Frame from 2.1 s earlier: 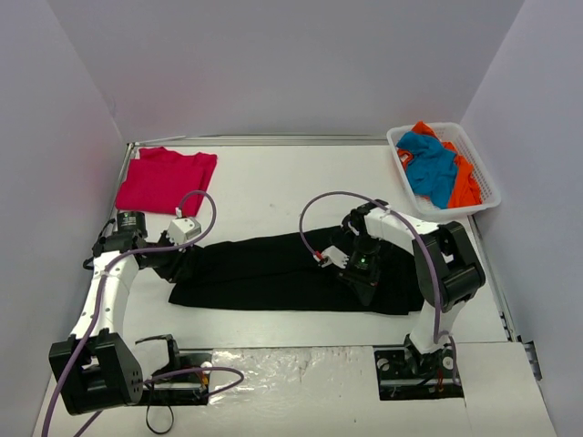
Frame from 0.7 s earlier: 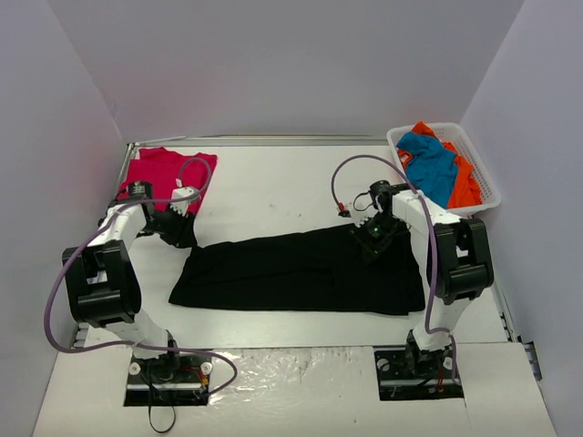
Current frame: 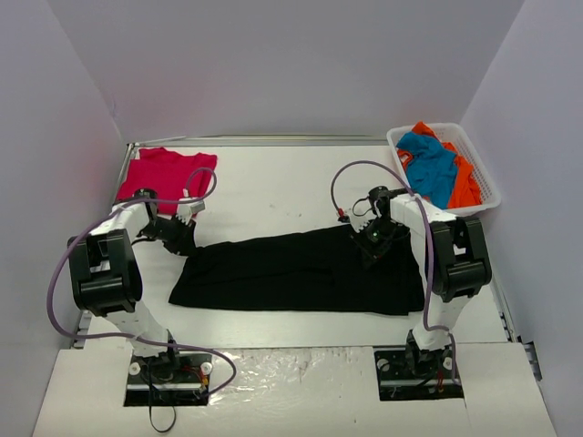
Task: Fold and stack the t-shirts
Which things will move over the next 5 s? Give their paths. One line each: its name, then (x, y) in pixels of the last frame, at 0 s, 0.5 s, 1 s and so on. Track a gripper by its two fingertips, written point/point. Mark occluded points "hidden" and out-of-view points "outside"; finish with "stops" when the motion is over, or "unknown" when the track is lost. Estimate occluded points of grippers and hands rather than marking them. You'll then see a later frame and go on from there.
black t-shirt: (308, 273) (306, 268) (306, 268) (306, 268) (306, 268) (306, 268) (306, 268) (306, 268) (307, 267) (307, 259) (295, 232)
left gripper: (189, 255)/(194, 252) (181, 237)/(186, 234) (180, 237)/(184, 234) (179, 236)/(185, 233) (181, 248)/(192, 243) (184, 266)/(197, 261) (186, 280)/(197, 277) (183, 279)/(194, 275) (175, 251)/(190, 244) (169, 252)/(185, 244) (163, 250)/(175, 241)
right gripper: (365, 266)/(371, 266) (366, 265)/(372, 265) (366, 265)/(372, 265) (366, 265)/(372, 265) (366, 265)/(372, 265) (366, 265)/(372, 265) (366, 265)/(372, 265) (366, 265)/(372, 265) (369, 264)/(374, 264) (370, 248)/(376, 248) (352, 192)/(359, 193)

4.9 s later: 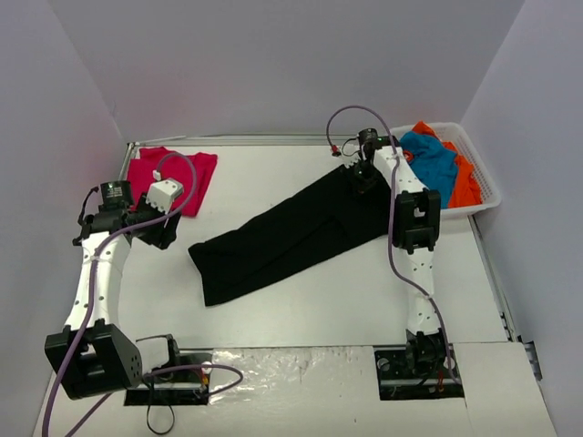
black t-shirt: (297, 232) (288, 232) (280, 231) (285, 223) (285, 222) (286, 223) (295, 227) (310, 234) (327, 241) (334, 248) (334, 248)
left gripper: (163, 249)/(175, 240) (164, 250)/(176, 242) (166, 251)/(177, 243) (159, 250)/(165, 240) (144, 246)/(147, 237) (137, 247)/(140, 237) (139, 246)/(142, 237) (142, 246)/(145, 237) (145, 246)/(148, 237) (147, 247)/(150, 237) (149, 247)/(152, 237)
right gripper: (356, 193)/(363, 193) (335, 189)/(347, 193) (314, 185)/(332, 193) (271, 229)/(285, 233) (236, 253)/(251, 255) (240, 265)/(250, 267) (256, 275)/(264, 276) (283, 282)/(291, 283) (318, 278)/(325, 278) (330, 259)/(338, 259) (336, 209)/(344, 209)

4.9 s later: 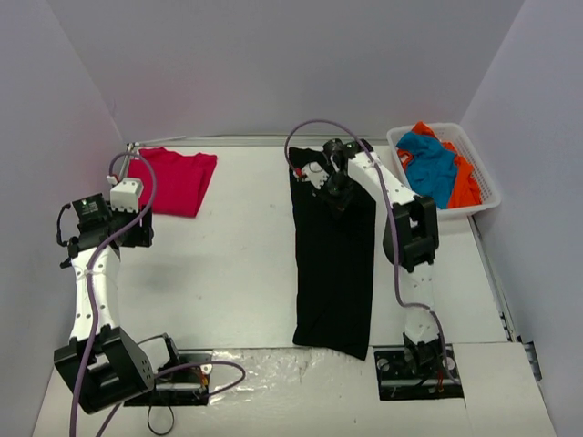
black t-shirt: (334, 248) (334, 248) (325, 227) (314, 210) (308, 205) stops
left gripper: (148, 247)/(151, 237) (152, 249)/(156, 238) (155, 251)/(160, 241) (157, 254)/(161, 244) (158, 253)/(162, 242) (183, 258)/(189, 244) (258, 283)/(257, 263) (300, 302)/(295, 278) (313, 310)/(308, 282) (316, 311)/(311, 281) (312, 301)/(309, 283)
right gripper: (333, 211)/(343, 212) (341, 202)/(348, 202) (330, 191)/(335, 191) (315, 183)/(320, 183) (307, 167)/(320, 173) (320, 155)/(340, 169) (366, 195)/(381, 223) (381, 213)/(389, 246) (380, 215)/(385, 249) (379, 215)/(385, 250) (376, 218)/(382, 252)

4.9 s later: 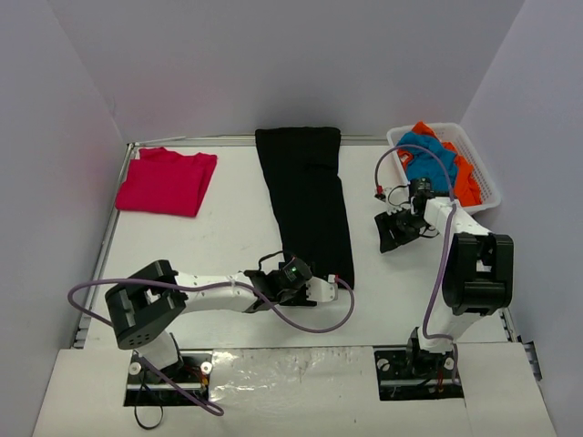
black t-shirt: (308, 206) (307, 207) (303, 212) (301, 215) (301, 215) (301, 215) (301, 215) (301, 215) (299, 215) (299, 220) (299, 225)
left gripper: (315, 304)/(311, 281) (303, 292)/(303, 287) (281, 292)/(285, 288) (265, 292)/(271, 289) (264, 289)/(270, 288) (267, 284)/(273, 285) (267, 282)/(273, 283) (265, 282)/(270, 283) (260, 283)/(266, 284) (261, 287)/(267, 286) (261, 290)/(266, 288)
right gripper: (376, 218)/(383, 252) (375, 218)/(382, 253) (367, 220)/(371, 254) (360, 239)/(370, 262) (349, 278)/(373, 281) (334, 293)/(357, 296) (331, 306)/(352, 306) (327, 303)/(338, 302) (326, 295)/(332, 293) (330, 295)/(336, 293) (334, 297)/(340, 296)

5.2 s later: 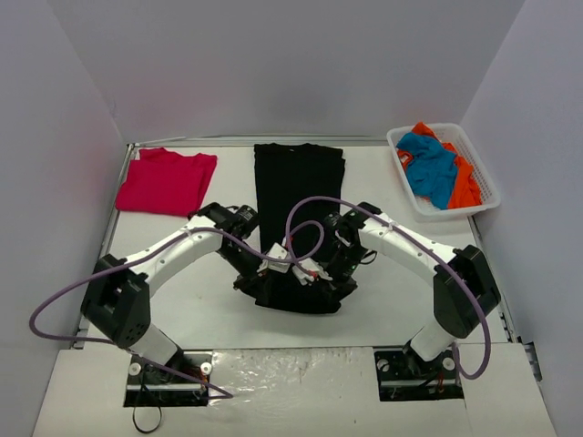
black t-shirt: (299, 226) (299, 217) (299, 212) (299, 209) stops
left gripper: (255, 290)/(261, 288) (258, 271)/(263, 268) (258, 246)/(263, 244) (259, 229)/(265, 227) (257, 219)/(266, 216) (253, 233)/(267, 228) (248, 270)/(267, 259) (251, 277)/(268, 264) (265, 287)/(267, 267) (270, 286)/(268, 266) (268, 280)/(267, 266)
right gripper: (332, 297)/(339, 295) (335, 264)/(341, 262) (335, 236)/(340, 235) (334, 219)/(339, 218) (331, 207)/(339, 206) (329, 206)/(343, 208) (331, 218)/(351, 227) (335, 246)/(355, 254) (336, 257)/(356, 261) stops

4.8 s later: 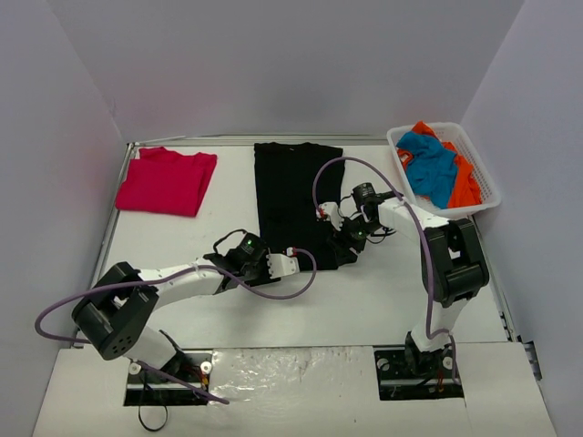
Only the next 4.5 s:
black t-shirt: (299, 206) (299, 206) (298, 208) (296, 212) (293, 216) stops
left gripper: (271, 283)/(269, 265) (262, 275)/(264, 269) (253, 279)/(258, 275) (252, 282)/(257, 278) (252, 284)/(257, 280) (255, 278)/(261, 276) stops
right gripper: (334, 259)/(355, 261) (334, 261)/(355, 263) (336, 263)/(357, 265) (334, 269)/(355, 273) (330, 275)/(352, 278) (334, 283)/(355, 283) (335, 287)/(357, 287) (336, 289)/(356, 288) (335, 276)/(345, 277) (333, 275)/(339, 275)

